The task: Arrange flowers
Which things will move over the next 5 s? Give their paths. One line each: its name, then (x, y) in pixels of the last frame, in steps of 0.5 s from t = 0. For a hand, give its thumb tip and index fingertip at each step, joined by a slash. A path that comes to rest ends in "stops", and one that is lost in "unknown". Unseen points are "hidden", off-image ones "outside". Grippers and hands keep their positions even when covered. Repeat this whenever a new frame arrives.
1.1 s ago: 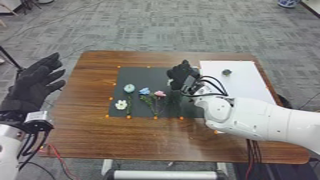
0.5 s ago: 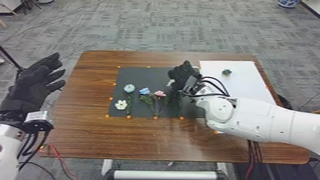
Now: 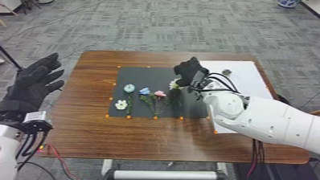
small dark teal flower: (226, 73) (226, 73) hidden hidden hidden hidden hidden hidden (191, 105) stops
right hand: (177, 82)/(175, 71) (183, 76)/(186, 63) (223, 75)/(219, 69) (225, 77)/(224, 68) (225, 78)/(223, 70) (211, 84)/(209, 77) (189, 93)/(185, 85) (188, 103)/(185, 96) (185, 101)/(186, 93) (199, 97)/(197, 92) (202, 100)/(198, 96)

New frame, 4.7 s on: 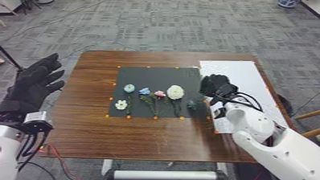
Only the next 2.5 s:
left hand: (64, 83)/(63, 72) (63, 84)/(63, 72) (63, 84)/(63, 73) (62, 85)/(62, 73) (69, 92)/(67, 80) (81, 94)/(77, 82)
right hand: (205, 95)/(201, 91) (200, 104)/(197, 100) (200, 105)/(194, 100) (220, 84)/(216, 75) (232, 80)/(232, 66) (234, 85)/(239, 73)

